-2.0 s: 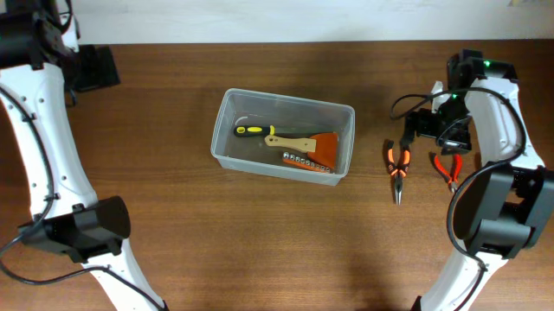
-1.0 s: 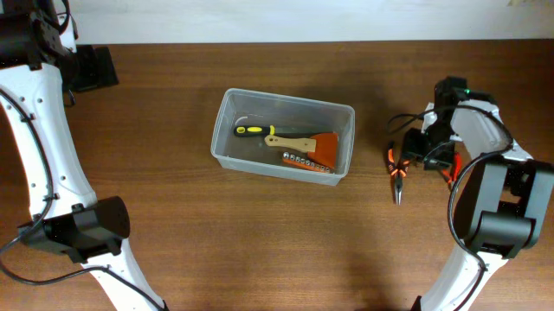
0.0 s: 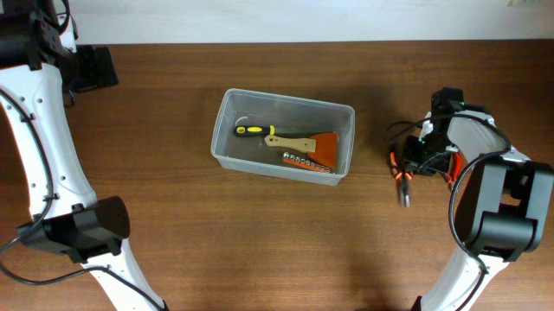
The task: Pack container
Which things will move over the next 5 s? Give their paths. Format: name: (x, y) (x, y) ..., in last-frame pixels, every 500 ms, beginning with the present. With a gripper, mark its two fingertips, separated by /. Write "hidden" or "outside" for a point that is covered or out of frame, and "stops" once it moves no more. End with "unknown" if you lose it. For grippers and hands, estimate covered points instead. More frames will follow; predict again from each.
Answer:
orange and black long-nose pliers: (402, 172) (404, 181) (416, 155) (360, 129) (290, 121) (281, 135) (272, 149) (267, 157) stops
robot's right gripper: (405, 170)/(411, 172) (408, 179)/(409, 180) (420, 148)/(421, 148) (355, 117)/(355, 117) (284, 107)/(284, 106) (276, 125)/(277, 124) (263, 143)/(264, 141) (258, 155)/(272, 142) (276, 140)/(289, 128) (375, 82)/(396, 75) (443, 127)/(470, 134)

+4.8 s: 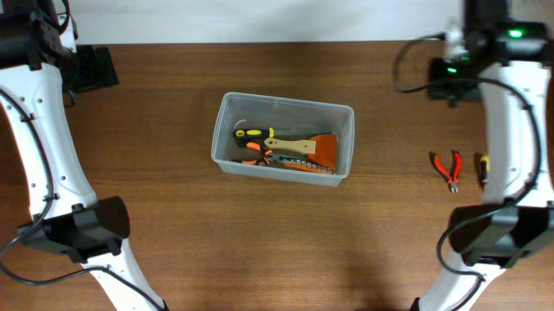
small red cutting pliers: (448, 171) (448, 171) (448, 171) (448, 171) (449, 172) (449, 174) (448, 175) (446, 177) (440, 178) stops
robot's right gripper: (432, 95)/(457, 98) (436, 161)/(460, 168) (426, 166)/(445, 169) (427, 159)/(446, 160) (423, 165)/(442, 163) (427, 173)/(441, 172) (435, 174)/(444, 173) (437, 172)/(439, 172) (426, 149)/(427, 149) (420, 130)/(427, 131) (421, 168)/(437, 171)

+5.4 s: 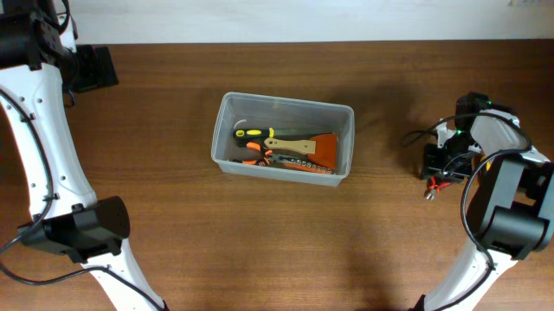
small red cutting pliers: (440, 180) (441, 178) (419, 156) (381, 122) (280, 116) (276, 128) (286, 140) (288, 142) stops
robot's right gripper: (423, 178)/(435, 181) (429, 179)/(431, 180) (439, 157)/(440, 157) (377, 112)/(378, 112) (280, 131)/(280, 131) (278, 136)/(278, 135) (289, 149)/(289, 141) (293, 165)/(299, 132) (414, 86)/(462, 65) (508, 131)/(549, 151) (482, 166)/(516, 178)

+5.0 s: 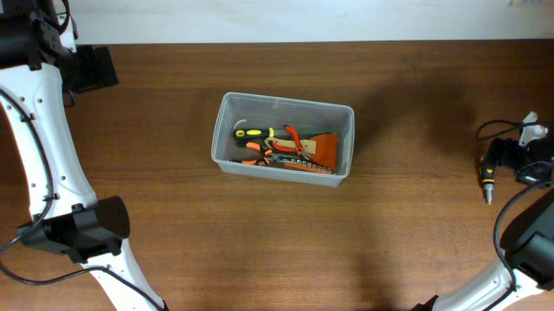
stubby yellow and black screwdriver: (487, 177) (487, 177) (484, 177) (481, 177) (478, 177) (433, 126) (342, 97) (309, 115) (300, 127) (294, 135) (288, 141)
robot's right gripper: (482, 166)/(516, 178) (477, 179)/(506, 188) (473, 174)/(496, 180) (476, 177)/(489, 180) (468, 180)/(475, 183) (433, 127)/(439, 129) (323, 98)/(327, 94) (308, 123)/(309, 118) (304, 143)/(304, 139) (291, 145)/(291, 134) (293, 134)/(303, 98)

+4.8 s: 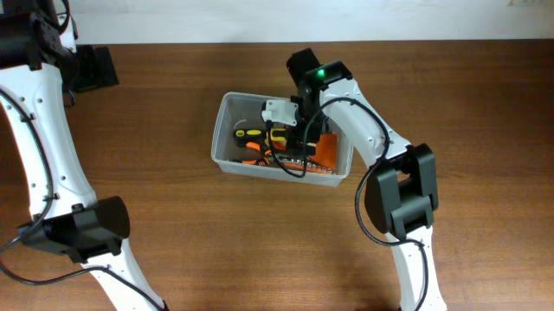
robot's left gripper: (60, 89)/(111, 78) (60, 89)/(111, 78) (60, 89)/(111, 78) (60, 89)/(111, 78) (60, 89)/(111, 78) (60, 89)/(111, 77) (87, 81)/(119, 71) (128, 78)/(128, 78) (178, 126)/(178, 126) (208, 141)/(208, 141) (210, 142)/(210, 142)
robot's right gripper: (292, 153)/(297, 119) (314, 86)/(345, 43) (431, 75)/(508, 36) (459, 120)/(547, 80) (459, 140)/(544, 101) (413, 97)/(468, 74) (425, 84)/(430, 84) (413, 104)/(413, 104) (392, 123)/(392, 123) (366, 133)/(366, 133) (348, 128)/(348, 128)

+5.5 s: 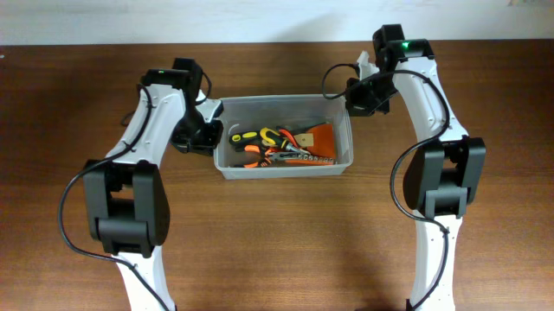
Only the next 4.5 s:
robot's left gripper: (214, 154)/(214, 154) (211, 161)/(211, 161) (123, 118)/(123, 118) (33, 47)/(85, 44) (25, 46)/(90, 43) stops
robot's right gripper: (343, 113)/(343, 113) (346, 116)/(346, 116) (402, 32)/(403, 32) (514, 52)/outside (531, 116)/outside (520, 124)/outside (545, 114)/outside (512, 136)/outside (438, 197)/(493, 207) (414, 204)/(460, 212)

